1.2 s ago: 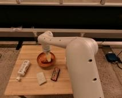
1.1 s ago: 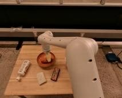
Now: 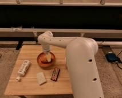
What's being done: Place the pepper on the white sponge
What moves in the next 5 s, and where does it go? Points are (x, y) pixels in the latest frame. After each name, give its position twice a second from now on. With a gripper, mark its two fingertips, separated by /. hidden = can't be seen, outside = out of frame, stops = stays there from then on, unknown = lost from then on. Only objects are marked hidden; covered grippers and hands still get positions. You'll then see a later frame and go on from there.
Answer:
dark red pepper: (46, 62) (46, 62) (46, 62) (46, 62) (46, 62) (47, 62) (46, 62) (44, 61) (41, 62) (38, 66) (38, 71)
robot's right gripper: (49, 61)/(44, 53) (49, 61)/(44, 53) (49, 61)/(44, 53) (49, 62)/(44, 53) (50, 66)/(46, 57) (50, 65)/(47, 60) (48, 62)/(48, 62) (46, 60)/(46, 60) (44, 61)/(43, 61) (40, 66)/(40, 65) (37, 74)/(36, 73)

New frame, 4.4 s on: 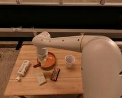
dark red pepper: (39, 65) (38, 70) (37, 75) (36, 79) (36, 81) (37, 80) (38, 79) (38, 77) (38, 76) stops
robot's right gripper: (41, 64)/(41, 64) (37, 72)/(37, 72) (38, 76)/(38, 76) (39, 79)/(39, 79) (39, 81)/(38, 81) (40, 80)/(40, 79) (41, 78)/(40, 77) (41, 77)/(40, 76) (41, 76)/(40, 75) (43, 78)/(39, 72) (44, 80)/(37, 71)

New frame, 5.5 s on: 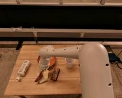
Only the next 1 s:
robot's right gripper: (45, 80)/(37, 71) (46, 79)/(39, 70) (46, 78)/(39, 69)

